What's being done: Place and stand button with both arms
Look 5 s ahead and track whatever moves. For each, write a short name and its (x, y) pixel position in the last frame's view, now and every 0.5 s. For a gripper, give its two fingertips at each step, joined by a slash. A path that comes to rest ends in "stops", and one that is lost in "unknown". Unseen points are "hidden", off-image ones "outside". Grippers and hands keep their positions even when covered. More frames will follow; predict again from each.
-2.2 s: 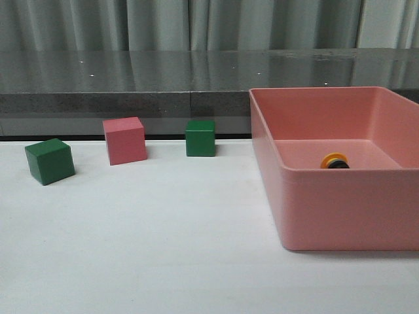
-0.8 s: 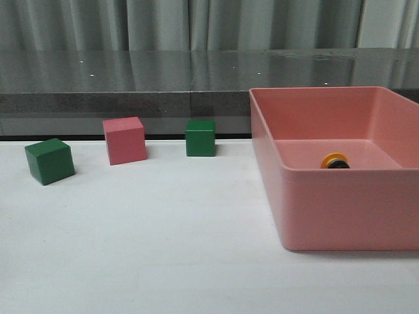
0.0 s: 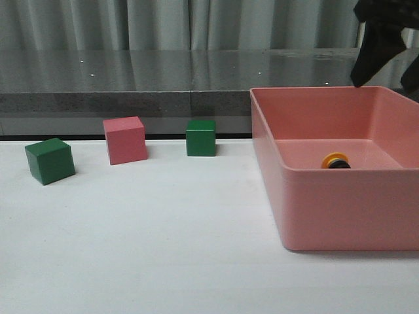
yellow-capped push button: (338, 172) hidden hidden (315, 117) (250, 151) (184, 184) (132, 212) stops
robot's right gripper: (361, 83)/(402, 90) (326, 155)/(365, 158) (331, 187)/(356, 188) (290, 79)/(313, 81) (147, 110)/(158, 99) (138, 214)/(140, 196) (141, 229)/(143, 208) (132, 169)/(143, 149) outside outside outside

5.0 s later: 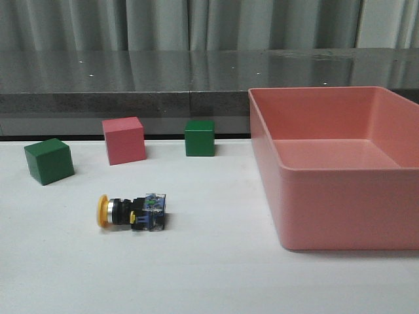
robot's left gripper: outside outside outside outside outside outside outside (40, 65)/(68, 80) (122, 107)/(132, 123) (119, 126)/(116, 135) (123, 121)/(115, 138)

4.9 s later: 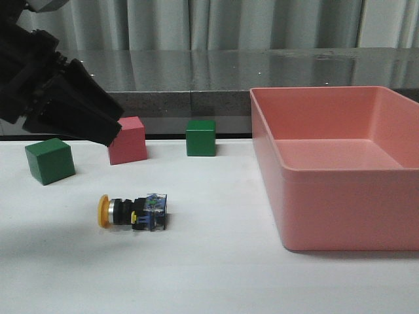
yellow-capped push button: (132, 212) (132, 212) (132, 212) (129, 199) (104, 135) (104, 145) (101, 172) (101, 187) stops
robot's left gripper: (122, 121)/(116, 136) (135, 162)/(127, 182) (129, 196)/(121, 214) (127, 220)/(121, 232) (88, 127)/(78, 139) (101, 120)/(82, 134) (107, 158)/(87, 170) (105, 168)/(85, 180) (115, 166)/(75, 190) (84, 113)/(42, 142) outside

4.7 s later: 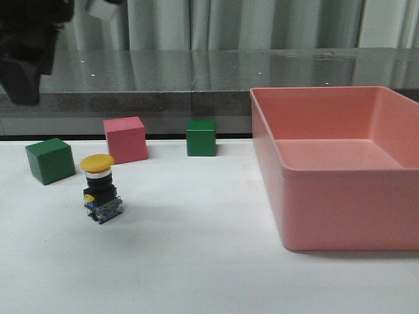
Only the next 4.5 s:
robot's left gripper: (33, 72)/(21, 97) outside outside outside outside stops

